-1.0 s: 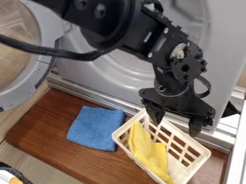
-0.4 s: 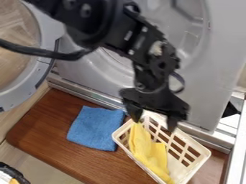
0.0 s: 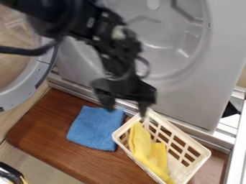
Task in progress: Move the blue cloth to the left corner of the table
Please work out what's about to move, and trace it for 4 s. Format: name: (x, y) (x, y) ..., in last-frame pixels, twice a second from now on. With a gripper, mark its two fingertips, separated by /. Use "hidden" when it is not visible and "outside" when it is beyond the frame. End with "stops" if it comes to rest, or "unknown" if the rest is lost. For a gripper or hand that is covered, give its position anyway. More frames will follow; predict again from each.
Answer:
blue cloth: (96, 128) (96, 128) (96, 128) (96, 128) (96, 129) (85, 126) (65, 122) stops
black robot gripper: (110, 112)/(143, 116) (87, 116)/(118, 116) (82, 126)/(110, 125) (83, 132)/(109, 131) (84, 135)/(109, 135) (71, 134)/(97, 132) (51, 130)/(77, 126) (48, 127)/(74, 124) (50, 120)/(77, 115)

